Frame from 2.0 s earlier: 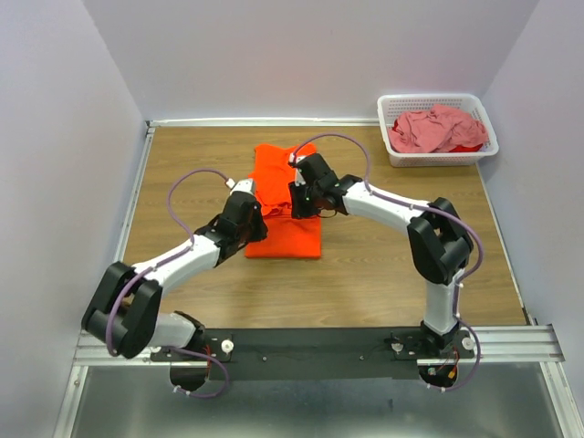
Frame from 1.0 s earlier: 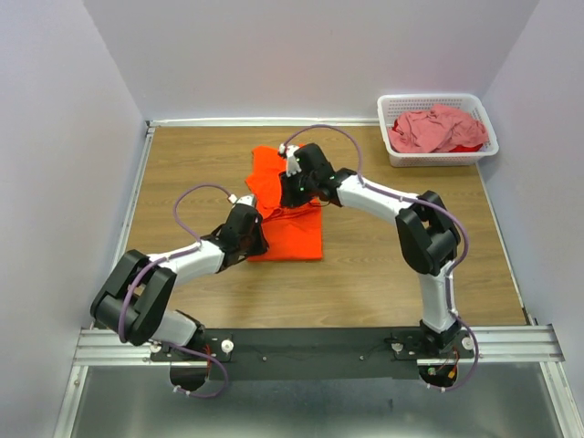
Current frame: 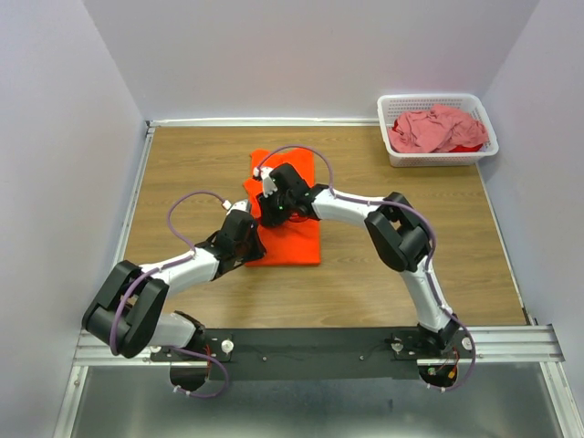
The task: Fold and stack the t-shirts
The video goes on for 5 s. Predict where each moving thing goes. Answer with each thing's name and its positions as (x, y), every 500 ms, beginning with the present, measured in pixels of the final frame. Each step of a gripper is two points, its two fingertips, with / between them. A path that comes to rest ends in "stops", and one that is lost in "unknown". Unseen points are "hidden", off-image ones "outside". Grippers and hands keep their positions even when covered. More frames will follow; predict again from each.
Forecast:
robot's left gripper: (263, 250)/(265, 250) (261, 253)/(263, 252) (254, 214)/(256, 214) (258, 207)/(259, 207) (249, 194)/(253, 192) (248, 249)/(251, 247) (250, 253)/(251, 253) (250, 242)/(253, 241) (261, 210)/(265, 209) (255, 215)/(258, 214) (238, 226)/(252, 223)
robot's right gripper: (262, 223)/(265, 221) (275, 182)/(281, 179) (284, 208)/(288, 206) (301, 207)/(305, 207) (307, 200)/(313, 200) (286, 258)/(292, 256) (299, 258)/(303, 258) (313, 242)/(318, 242) (310, 202)/(317, 204) (318, 206)/(325, 207) (329, 243)/(334, 244)

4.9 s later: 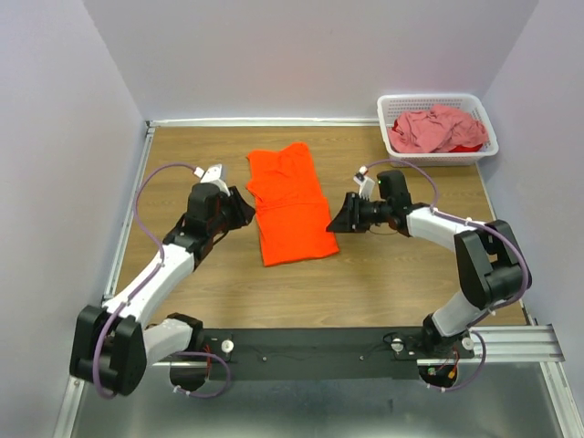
orange t-shirt: (291, 205) (291, 205) (291, 205) (291, 205) (291, 205) (291, 205) (291, 205) (291, 205) (296, 221) (308, 243) (308, 235)
robot's left gripper: (245, 211)/(253, 209) (224, 231)/(249, 223) (245, 251)/(268, 245) (249, 254)/(273, 249) (248, 255)/(272, 251) (247, 256)/(272, 253) (250, 261)/(270, 260) (263, 261)/(275, 261) (270, 261)/(270, 261) (276, 293)/(276, 293) (277, 276)/(277, 276)
robot's right gripper: (327, 229)/(333, 230) (331, 256)/(336, 257) (336, 230)/(346, 231) (332, 249)/(345, 249) (332, 250)/(340, 250) (333, 252)/(337, 252) (334, 253)/(334, 253) (334, 254)/(334, 254) (333, 255)/(333, 255) (353, 299)/(353, 299) (354, 262)/(354, 262)

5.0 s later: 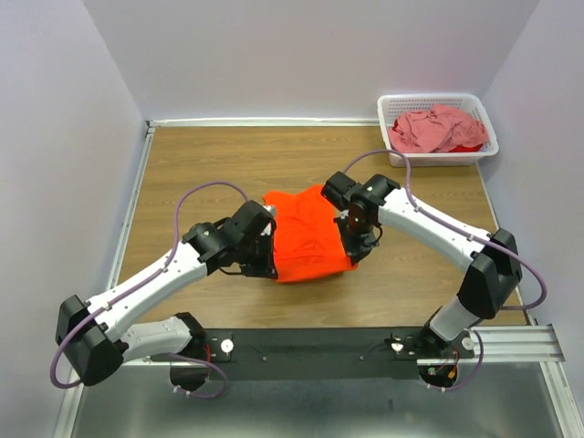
orange t-shirt: (308, 235) (305, 227) (306, 224) (301, 215) (298, 208) (296, 206) (294, 201) (291, 197) stops
robot's left gripper: (276, 276)/(276, 276) (270, 251)/(270, 251) (271, 230)/(271, 230) (267, 206)/(267, 206) (265, 196)/(265, 196) (260, 195)/(260, 195) (258, 187)/(258, 187) (250, 185)/(254, 184) (244, 173)/(258, 170) (267, 179)/(268, 179) (255, 173)/(257, 173)
robot's right gripper: (354, 262)/(354, 262) (345, 235)/(345, 235) (340, 211)/(340, 211) (330, 192)/(330, 192) (323, 184)/(323, 184) (321, 191)/(321, 191) (319, 175)/(319, 175) (315, 177)/(317, 177) (306, 170)/(317, 168) (295, 178)/(301, 176) (300, 160)/(307, 159)

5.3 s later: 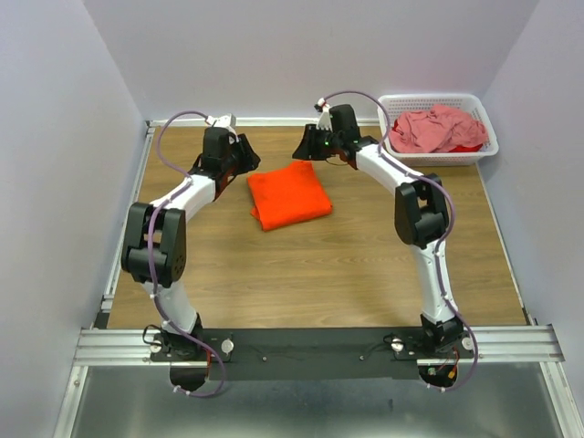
robot's left gripper: (248, 161)/(258, 158) (260, 182)/(264, 181) (255, 179)/(262, 176) (274, 190)/(277, 189) (271, 232)/(271, 232) (252, 218)/(257, 215) (211, 198)/(229, 193) (202, 199)/(225, 195) (201, 199)/(224, 195) (230, 188)/(249, 185) (265, 174)/(269, 173)
robot's right gripper: (293, 157)/(300, 157) (305, 166)/(309, 168) (312, 167)/(317, 170) (311, 178)/(315, 180) (318, 213)/(320, 215) (313, 202)/(317, 205) (282, 210)/(285, 213) (277, 202)/(280, 206) (264, 223)/(267, 227) (268, 215)/(272, 218) (308, 198)/(313, 201)

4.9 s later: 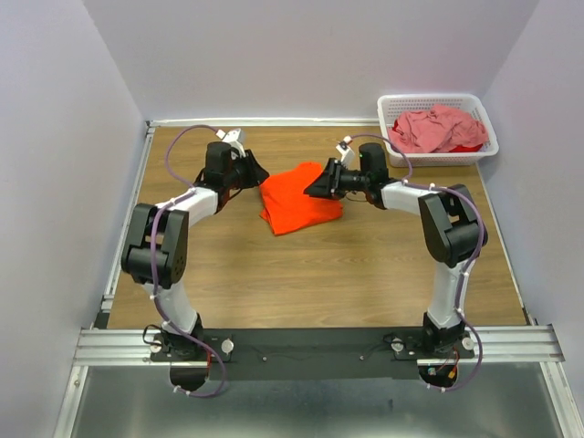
orange t-shirt: (299, 199) (296, 197) (295, 197) (295, 198) (313, 199) (387, 201) (435, 203) (458, 198) stops
robot's left gripper: (262, 174)/(267, 173) (258, 184)/(260, 183) (243, 168)/(257, 164) (218, 183)/(237, 181) (209, 188)/(229, 186) (201, 180)/(221, 177) (209, 182)/(229, 181) (212, 187)/(232, 185) (209, 186)/(236, 183) (196, 182)/(227, 178) (158, 197)/(192, 187)
robot's right gripper: (304, 193)/(308, 195) (318, 204)/(324, 207) (326, 187)/(337, 190) (320, 201)/(331, 202) (340, 211)/(340, 211) (420, 215)/(420, 215) (469, 212)/(469, 212) (488, 206)/(491, 206) (494, 182)/(523, 193) (504, 183)/(534, 210) (498, 212)/(530, 238)

